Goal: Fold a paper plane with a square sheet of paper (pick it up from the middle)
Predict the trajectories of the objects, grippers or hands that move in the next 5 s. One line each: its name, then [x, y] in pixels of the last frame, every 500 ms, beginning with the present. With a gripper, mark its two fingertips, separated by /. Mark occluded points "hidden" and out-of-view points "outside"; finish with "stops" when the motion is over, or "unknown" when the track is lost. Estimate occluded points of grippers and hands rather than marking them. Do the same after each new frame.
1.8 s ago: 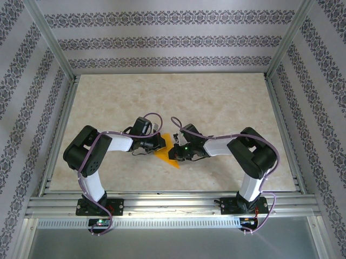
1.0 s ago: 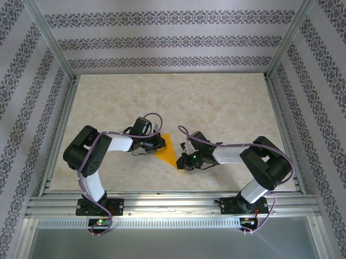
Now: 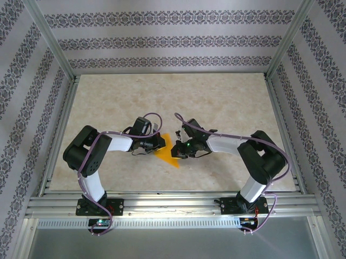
robot's left gripper: [165, 145]/[165, 145] [165, 145]/[165, 145] [165, 145]/[165, 145] [169, 148]/[169, 148] [163, 144]/[163, 144] [152, 134]/[152, 134] [159, 130]/[160, 130] [164, 141]/[164, 141] stops
robot's right gripper: [171, 157]/[171, 157] [168, 155]/[168, 155] [171, 158]/[171, 158] [171, 158]/[171, 158] [171, 158]/[171, 158] [171, 158]/[171, 158] [170, 157]/[171, 158] [179, 154]/[182, 155] [179, 167]/[182, 169] stops

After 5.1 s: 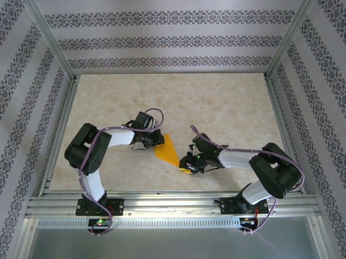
orange folded paper: [165, 149] [166, 149] [166, 148] [176, 138] [192, 124] [191, 132] [179, 144] [179, 144] [178, 145] [177, 148] [178, 151]
robot's left gripper: [164, 143]/[164, 143] [163, 143]/[163, 143] [163, 143]/[164, 143] [159, 128]/[164, 126] [146, 124]/[152, 122] [131, 126]/[138, 122] [130, 127]/[136, 124] [140, 134]/[144, 131] [153, 135]/[157, 133] [172, 138]/[174, 137] [172, 142]/[173, 142]
robot's right gripper: [179, 168]/[182, 170] [177, 163]/[180, 165] [177, 162]/[178, 163] [183, 153]/[183, 153] [208, 135]/[208, 135] [200, 144]/[200, 144] [178, 163]/[181, 159] [179, 152]/[180, 153] [175, 154]/[175, 154] [170, 156]/[171, 156] [170, 156]/[171, 157]

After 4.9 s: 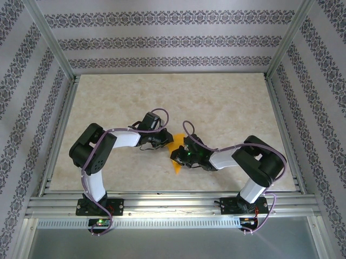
orange folded paper: [178, 151] [178, 151] [178, 152] [179, 152] [179, 152] [180, 151] [183, 145] [184, 142] [184, 141] stops
robot's left gripper: [172, 142]/[173, 141] [172, 143]/[173, 142] [173, 143]/[173, 143] [174, 143]/[175, 142] [175, 143]/[175, 142] [177, 143]/[177, 142] [174, 135]/[178, 135] [179, 153]/[185, 159] [176, 150]/[182, 155] [175, 149]/[179, 153] [175, 150]/[178, 152]
robot's right gripper: [170, 157]/[171, 157] [185, 144]/[187, 145] [190, 150]/[193, 153] [188, 151]/[191, 154] [187, 146]/[189, 148] [185, 146]/[186, 147] [188, 142]/[188, 142] [188, 139]/[188, 139] stops

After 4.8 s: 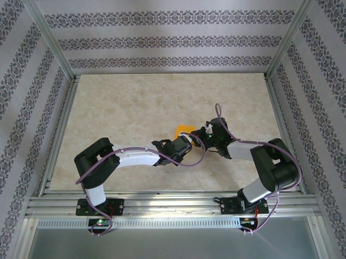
robot's left gripper: [176, 150]/[178, 152] [175, 150]/[178, 152] [175, 149]/[178, 152] [175, 151]/[176, 151] [175, 153]/[175, 153] [178, 153]/[178, 153] [181, 155]/[181, 155] stops
robot's right gripper: [187, 137]/[187, 137] [187, 137]/[187, 137] [187, 138]/[187, 138] [187, 138]/[187, 138] [193, 134]/[197, 139] [204, 125]/[215, 134] [199, 134]/[204, 139] [186, 145]/[187, 145] [184, 141]/[184, 141] [186, 139]/[187, 140] [186, 142]/[187, 142]

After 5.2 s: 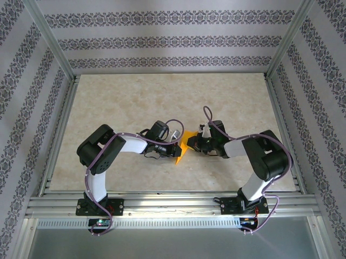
robot's left gripper: [182, 155]/[182, 155] [182, 155]/[182, 155] [182, 155]/[183, 155] [181, 155]/[183, 155] [181, 157]/[181, 157] [180, 160]/[180, 160] [179, 162]/[180, 162] [178, 164]/[178, 164] [175, 166]/[175, 166] [188, 150]/[188, 150] [186, 155]/[186, 155]

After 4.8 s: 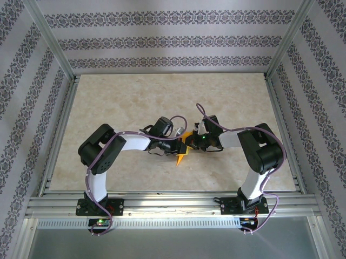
robot's left gripper: [188, 153]/[188, 153] [183, 159]/[183, 159] [179, 161]/[179, 161] [176, 160]/[176, 160] [186, 160]/[186, 160] [182, 166]/[182, 166] [178, 170]/[178, 170] [187, 152]/[187, 152] [184, 154]/[184, 154] [183, 156]/[183, 156] [182, 157]/[182, 157]
robot's right gripper: [185, 144]/[185, 144] [185, 144]/[185, 144] [185, 145]/[185, 145] [185, 145]/[185, 145] [185, 145]/[185, 145] [185, 145]/[185, 145] [185, 145]/[185, 145] [185, 145]/[185, 145] [185, 145]/[185, 145] [191, 138]/[192, 138] [185, 149]/[185, 149]

